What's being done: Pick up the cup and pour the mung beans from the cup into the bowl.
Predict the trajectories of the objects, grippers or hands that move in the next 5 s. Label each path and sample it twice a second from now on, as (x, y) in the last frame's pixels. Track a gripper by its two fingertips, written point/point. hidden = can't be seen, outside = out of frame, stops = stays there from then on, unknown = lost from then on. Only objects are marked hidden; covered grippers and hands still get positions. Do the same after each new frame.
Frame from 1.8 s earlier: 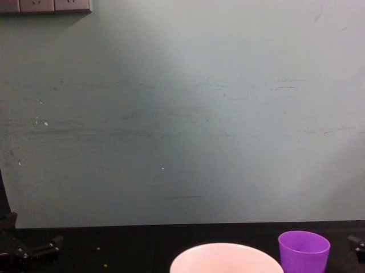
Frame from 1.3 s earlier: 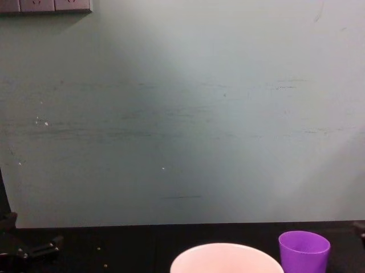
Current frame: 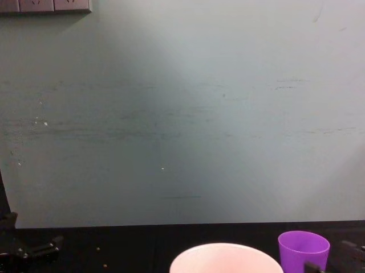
purple plastic cup: (304, 259) (302, 258) (299, 258) (298, 258) (298, 258) (298, 258) (301, 245) (311, 195) (319, 134) (322, 106) (322, 108)
right gripper: (306, 267)/(343, 246) (290, 259)/(327, 241) (277, 255)/(315, 237) (269, 254)/(309, 237) (268, 254)/(308, 237) (270, 252)/(307, 237) (275, 235)/(311, 223) (284, 179)/(319, 171) (290, 118)/(325, 113) (293, 87)/(328, 84) (293, 89)/(328, 86)

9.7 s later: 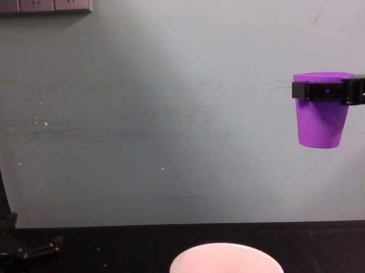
purple plastic cup: (322, 109) (322, 109) (322, 109) (322, 109) (322, 109) (322, 109) (322, 109) (320, 109) (300, 131) (293, 161) (292, 174)
right gripper: (293, 90)/(328, 87) (293, 90)/(328, 87) (293, 90)/(328, 87) (293, 90)/(328, 87) (293, 90)/(328, 87) (293, 90)/(328, 87) (293, 90)/(328, 87) (290, 90)/(325, 87) (272, 116)/(300, 108) (264, 160)/(288, 136) (265, 184)/(282, 148)

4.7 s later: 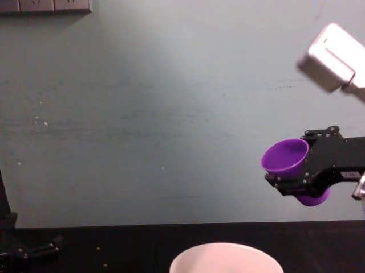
purple plastic cup: (296, 171) (289, 176) (282, 182) (276, 187) (273, 194) (269, 200) (271, 206) (274, 208) (275, 210) (274, 207) (274, 197)
mung beans: hidden hidden hidden hidden hidden (265, 216) (266, 221) (267, 227) (265, 231) (263, 232) (258, 231)
right gripper: (266, 177)/(290, 144) (264, 188)/(277, 151) (262, 198)/(264, 157) (261, 207)/(253, 164) (260, 214)/(248, 171) (260, 220)/(243, 178) (264, 225)/(243, 185) (268, 229)/(246, 190) (270, 230)/(245, 193) (271, 228)/(244, 191) (271, 220)/(242, 185)

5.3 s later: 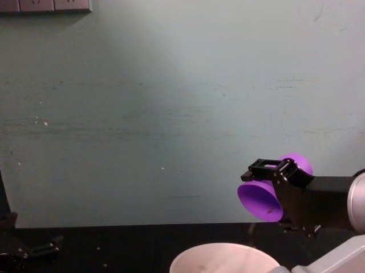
purple plastic cup: (274, 188) (272, 188) (277, 190) (303, 192) (318, 220) (318, 254) (312, 263) (311, 263) (314, 266) stops
right gripper: (272, 212)/(242, 177) (272, 212)/(240, 179) (274, 213)/(246, 175) (282, 209)/(287, 167) (289, 220)/(320, 192) (291, 240)/(328, 228) (285, 253)/(322, 239) (283, 254)/(323, 239) (283, 231)/(324, 214) (337, 198)/(353, 183) outside

